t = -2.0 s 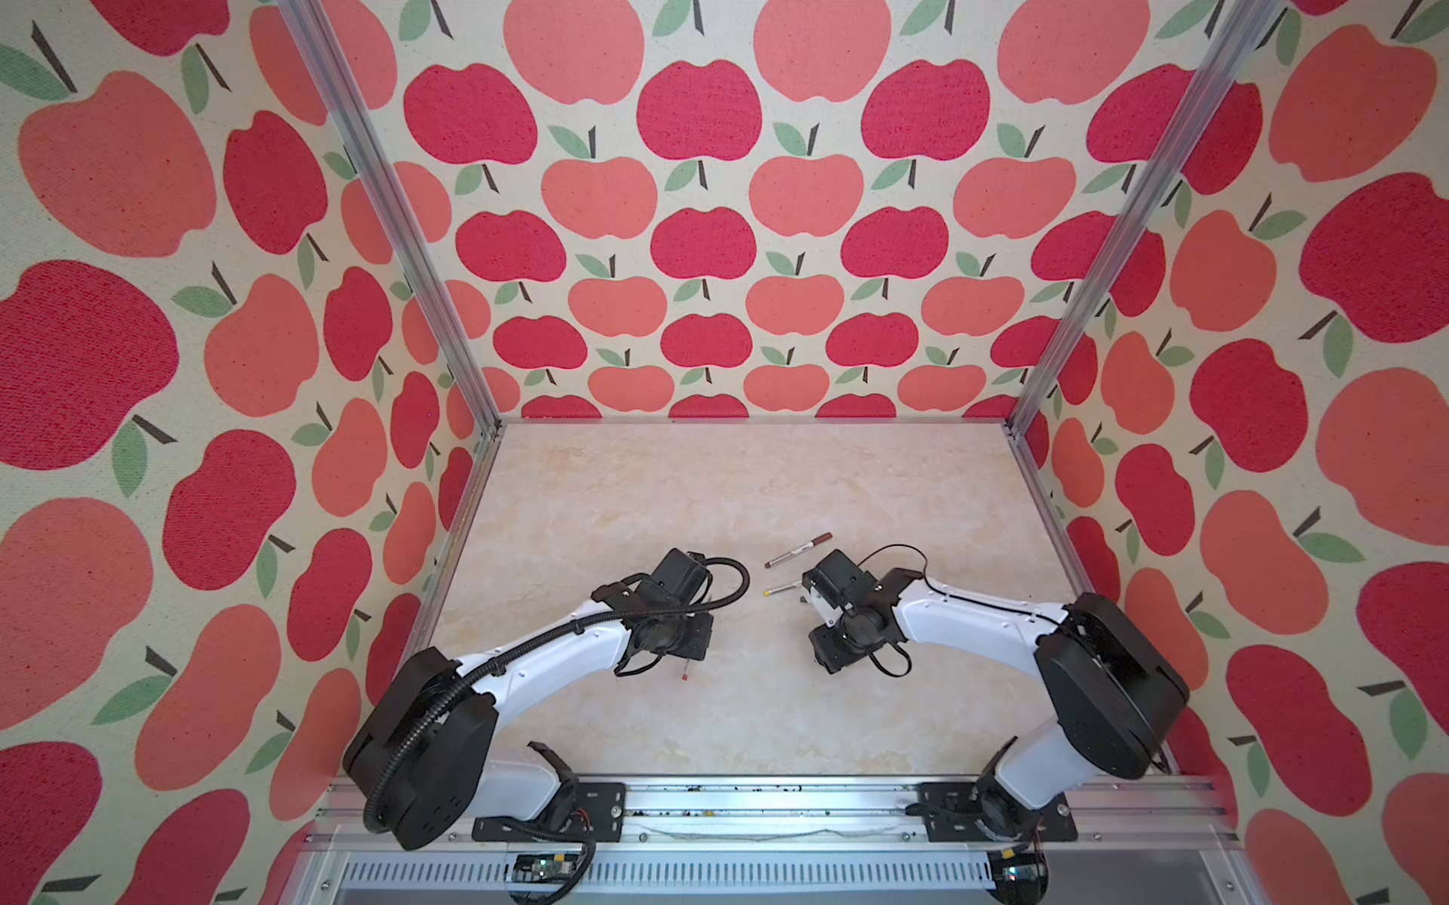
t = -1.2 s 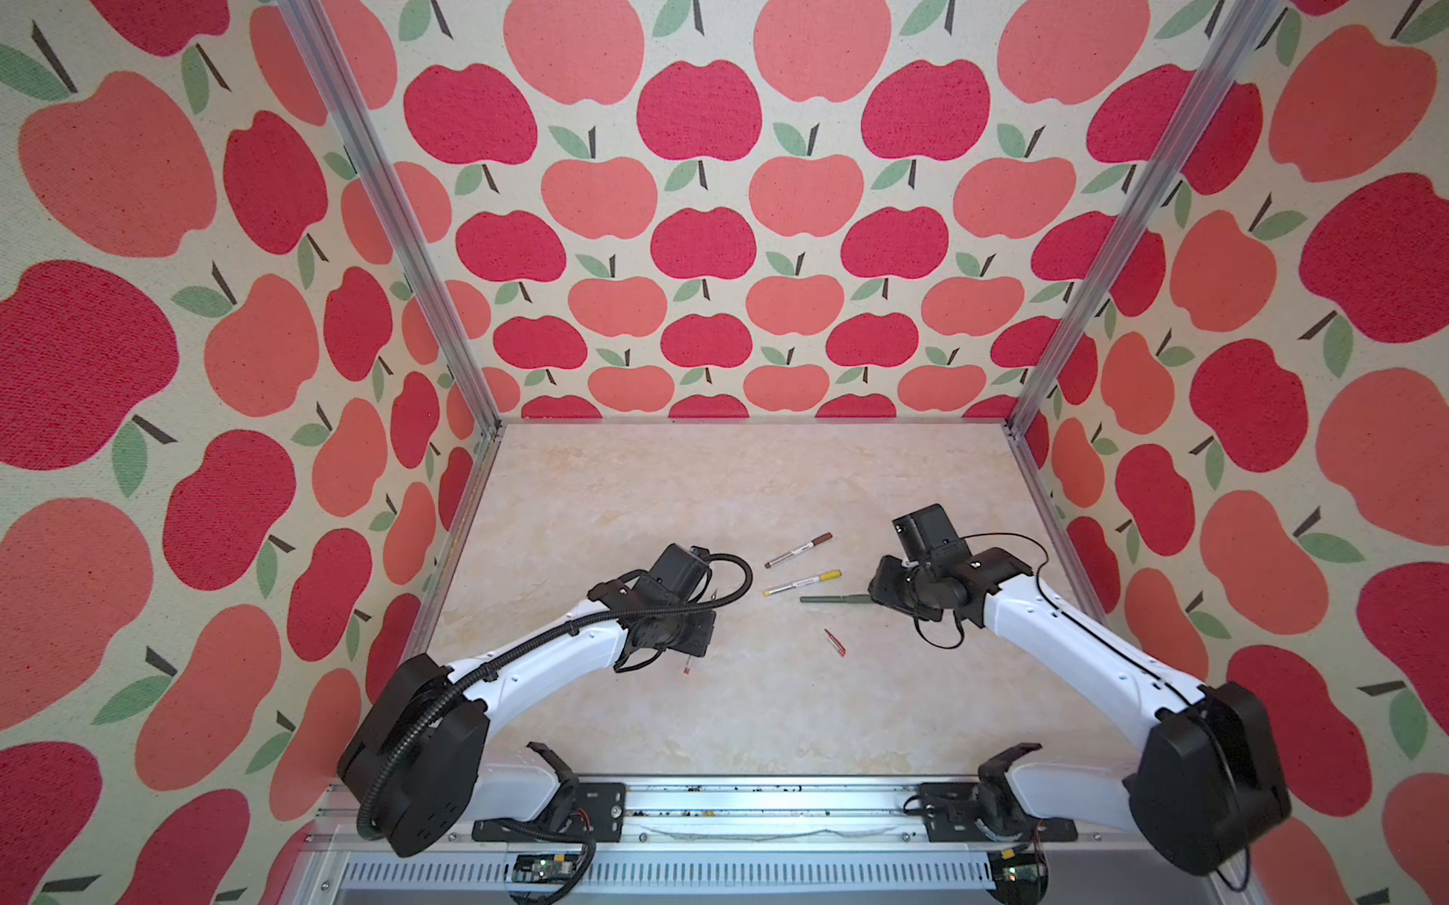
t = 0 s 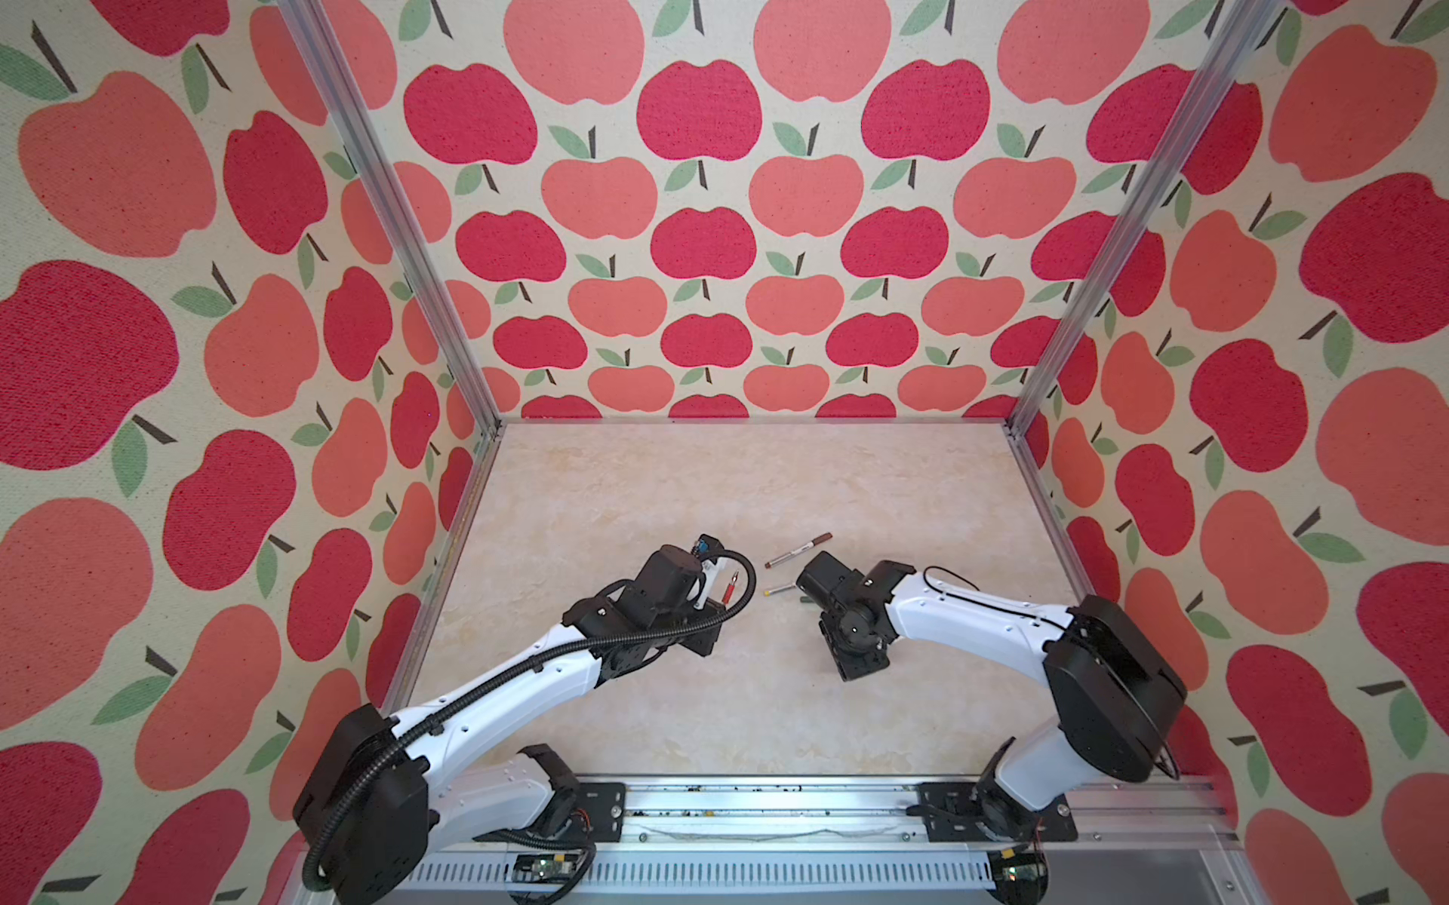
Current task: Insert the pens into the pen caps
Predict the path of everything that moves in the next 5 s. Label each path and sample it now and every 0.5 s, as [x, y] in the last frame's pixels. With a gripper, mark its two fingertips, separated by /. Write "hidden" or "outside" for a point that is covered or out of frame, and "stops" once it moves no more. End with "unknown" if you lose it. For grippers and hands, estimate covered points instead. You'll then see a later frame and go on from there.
red pen cap: hidden hidden [831, 644] [829, 647] [826, 649] [825, 648] [824, 647] [824, 647] [822, 647] [824, 630] [833, 597]
right gripper: [829, 645]/[851, 674] [829, 642]/[847, 667] [828, 640]/[842, 662] [827, 640]/[840, 660] [826, 640]/[838, 654] [824, 637]/[836, 648] [822, 636]/[835, 645] [822, 638]/[834, 645] [820, 638]/[831, 647] [822, 621]/[832, 629] [831, 589]/[838, 596]

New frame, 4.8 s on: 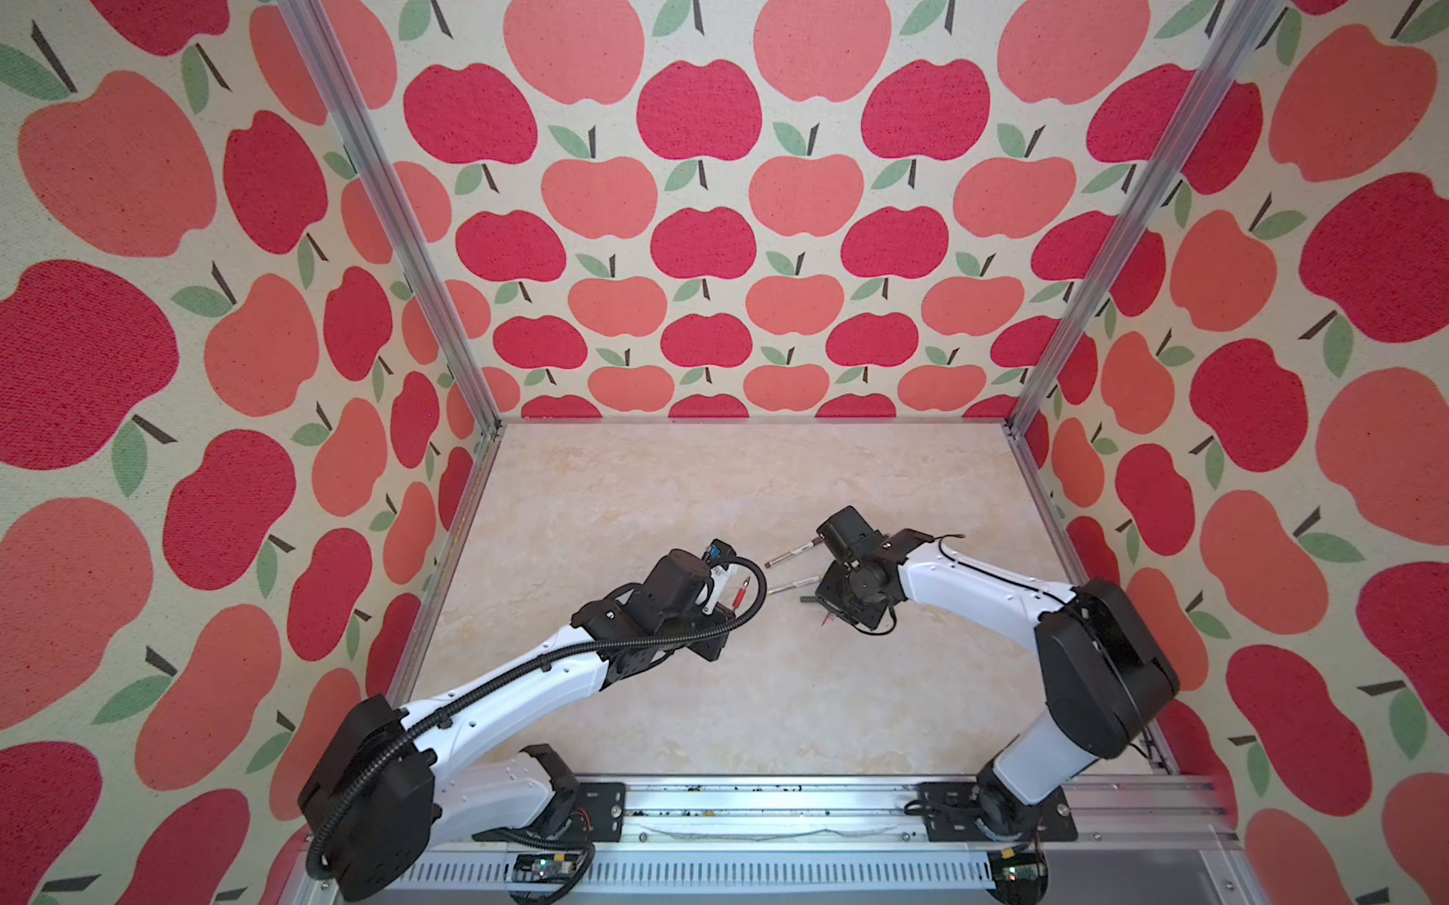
red pen: [729, 620] [751, 625] [777, 606] [781, 602] [781, 602] [781, 602] [781, 602] [780, 598] [766, 591] [708, 564] [663, 548]
red pen cap: [826, 615] [843, 562] [814, 541] [801, 544] [796, 547] [794, 550] [791, 555] hidden hidden [733, 471] [733, 471]
left gripper: [713, 645]/[720, 652] [755, 625]/[760, 634] [777, 604]/[777, 613] [781, 602]/[779, 611] [781, 602]/[779, 611] [781, 602]/[779, 611] [781, 602]/[779, 611] [781, 596]/[779, 605] [768, 587]/[766, 597] [711, 560]/[709, 569] [665, 545]/[665, 554]
right gripper: [824, 606]/[833, 613] [841, 557]/[845, 564] [816, 530]/[818, 539] [801, 533]/[803, 541] [794, 537]/[796, 543] [791, 541]/[794, 547] [789, 546]/[791, 552] [792, 548]/[796, 554] [799, 525]/[803, 532] [786, 476]/[793, 485] [752, 456]/[765, 467]

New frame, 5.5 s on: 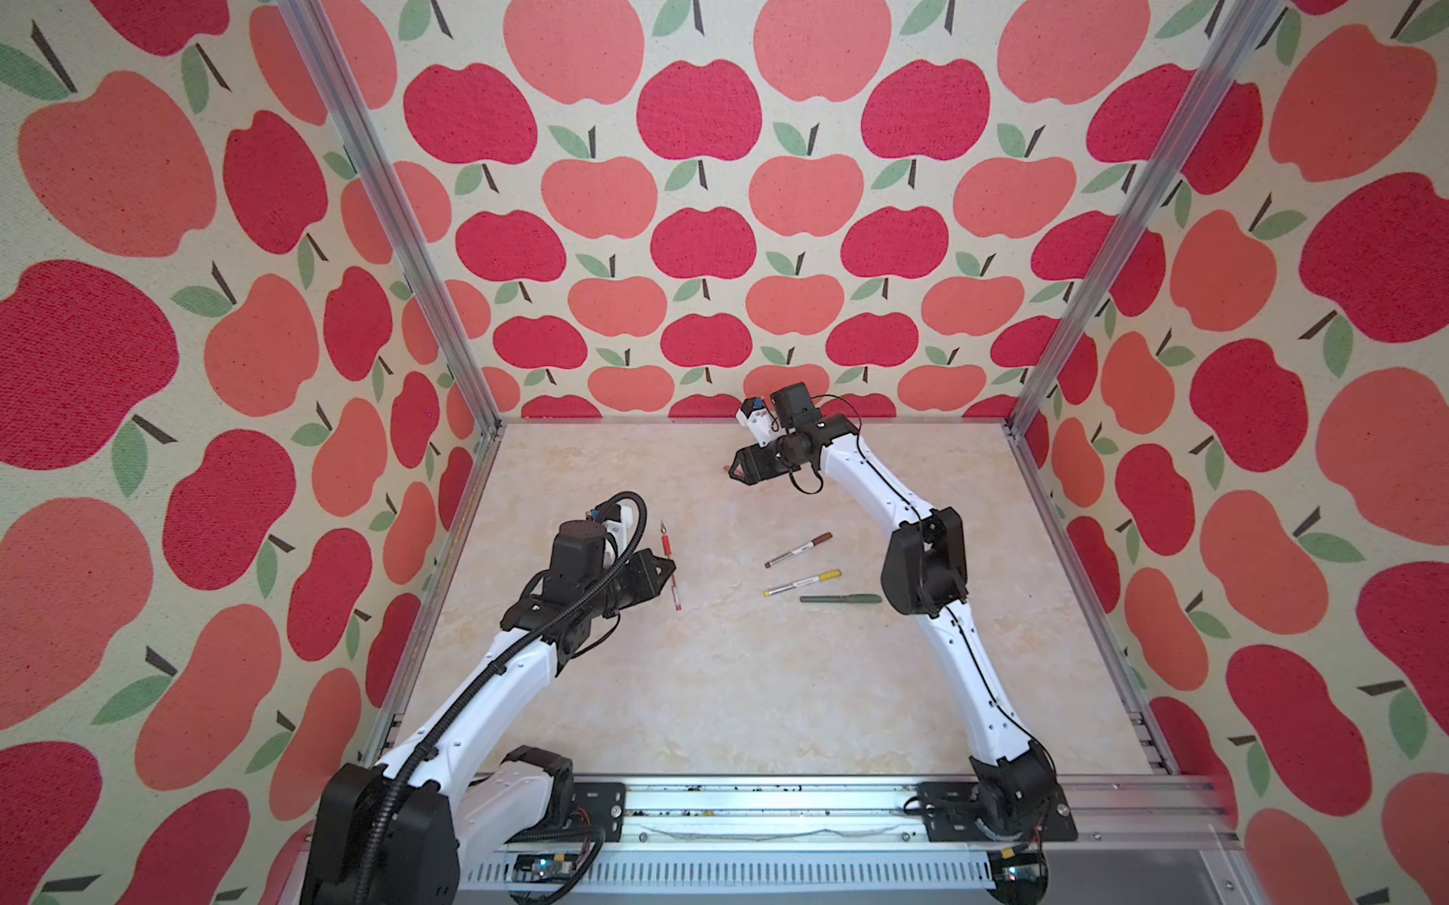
red pen cap: [733, 471] [733, 471] [733, 471] [733, 471] hidden hidden [702, 500] [700, 504] [694, 521] hidden hidden
right gripper: [727, 471]/[743, 482] [727, 458]/[744, 473] [727, 446]/[744, 465] [719, 451]/[737, 469] [701, 480]/[719, 494] [692, 496]/[708, 507] [694, 490]/[706, 501] [687, 475]/[702, 493] [678, 505]/[690, 521] [680, 525]/[692, 538] [681, 530]/[691, 542]

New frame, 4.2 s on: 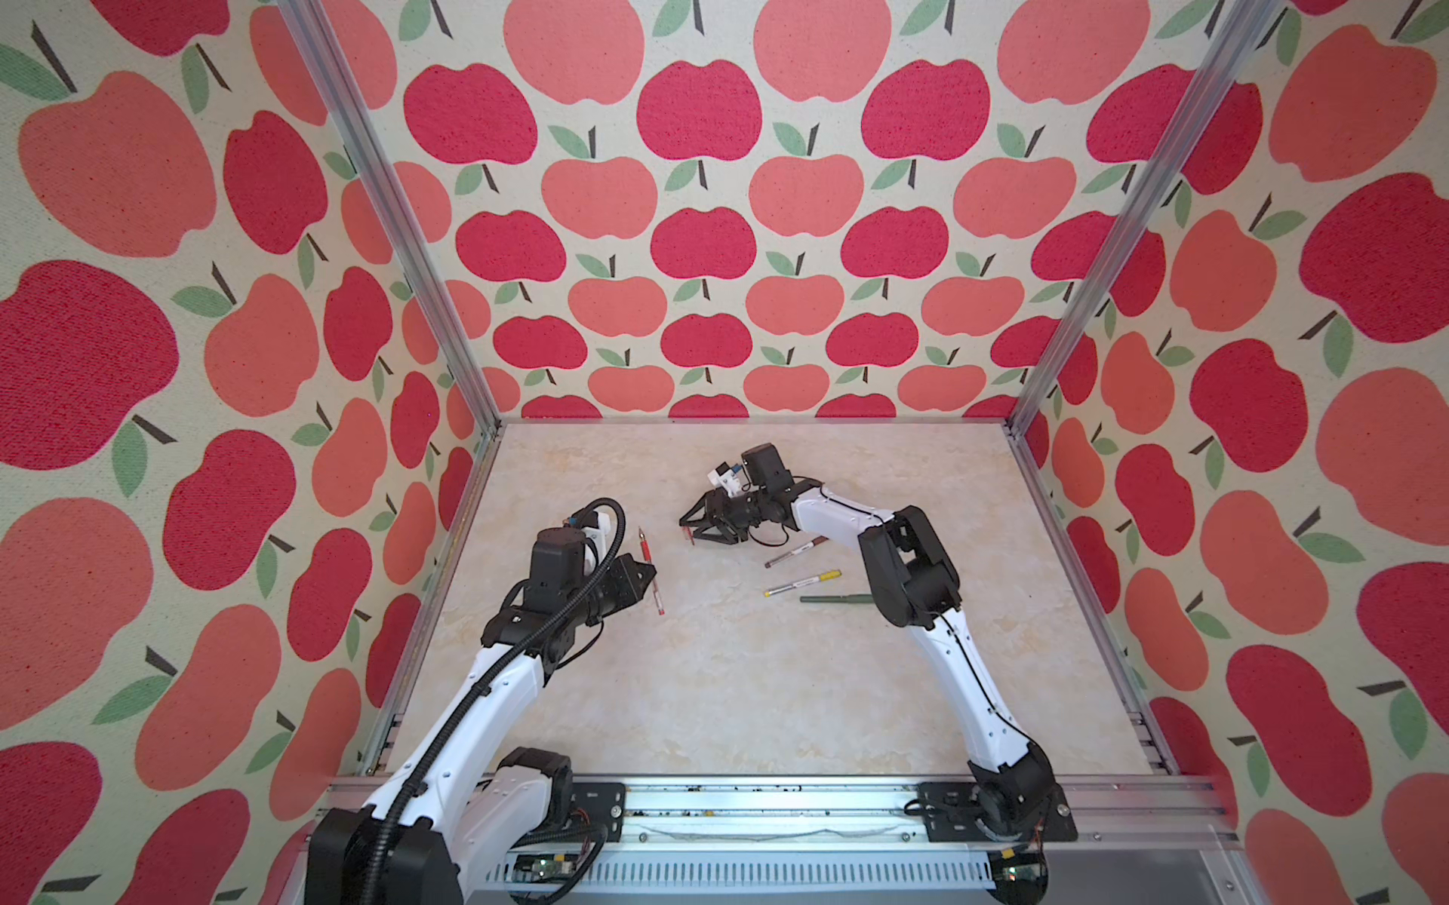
red pen: [652, 570] [649, 569] [645, 568] [645, 570] [648, 570] [661, 572] [700, 564] [727, 550] stops
red pen cap: [693, 532] hidden hidden hidden hidden hidden [731, 473] [730, 478] [727, 482] stops
left gripper: [654, 568]/[654, 577] [651, 568]/[651, 577] [648, 568]/[648, 577] [648, 568]/[648, 577] [650, 569]/[650, 578] [663, 571]/[663, 580] [702, 562]/[702, 571] [729, 548]/[729, 555] stops
right gripper: [679, 523]/[693, 536] [680, 527]/[692, 540] [681, 532]/[691, 543] [681, 532]/[691, 543] [683, 532]/[691, 542] [696, 522]/[703, 529] [720, 484]/[724, 491] [727, 473]/[729, 480] [722, 477]/[724, 484] stops

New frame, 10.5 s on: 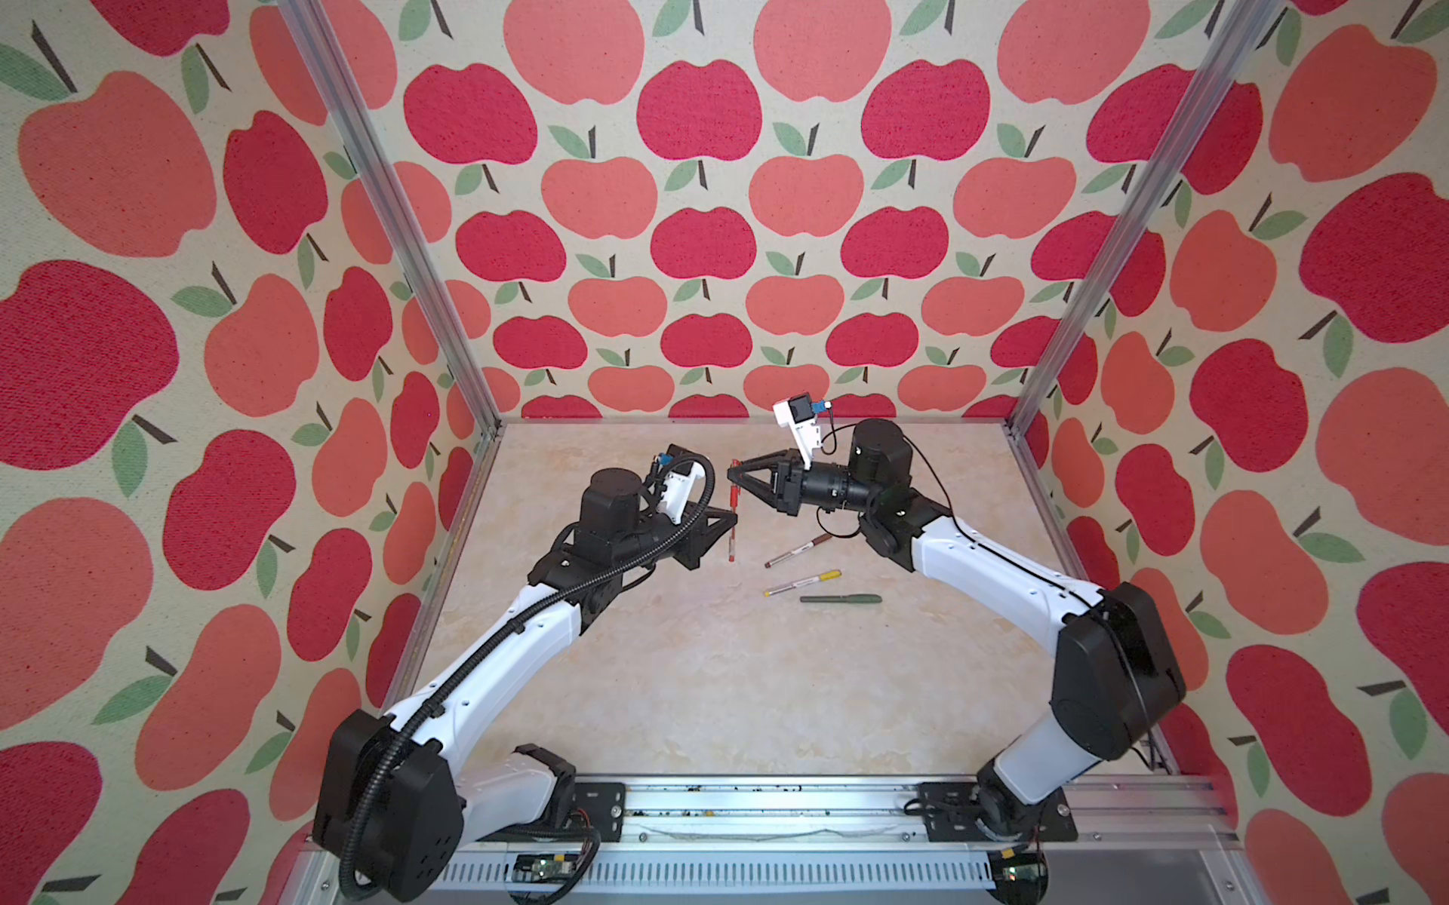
red pen: [733, 518] [731, 514] [728, 517] [727, 531] [728, 547] [734, 567] [740, 588] [742, 610] [730, 630] stops
red pen cap: [733, 473] [733, 471] [730, 472] [729, 486] [730, 505] [734, 527] [737, 550] [732, 573] [705, 590] stops
left gripper: [736, 514]/[736, 523] [733, 509]/[733, 518] [730, 513]/[730, 522] [723, 517]/[726, 527] [716, 519]/[720, 530] [706, 513]/[709, 524] [696, 507]/[697, 518] [687, 503]/[687, 514] [652, 499]/[656, 508] [605, 492]/[610, 501] [600, 493]/[609, 502]
right gripper: [729, 471]/[729, 477] [727, 471]/[729, 477] [723, 472]/[725, 481] [722, 486]/[724, 494] [723, 504]/[726, 511] [727, 526]/[732, 532] [730, 548]/[738, 553] [732, 569]/[744, 573] [757, 542]/[774, 549] [805, 497]/[817, 510] [811, 507]/[824, 520]

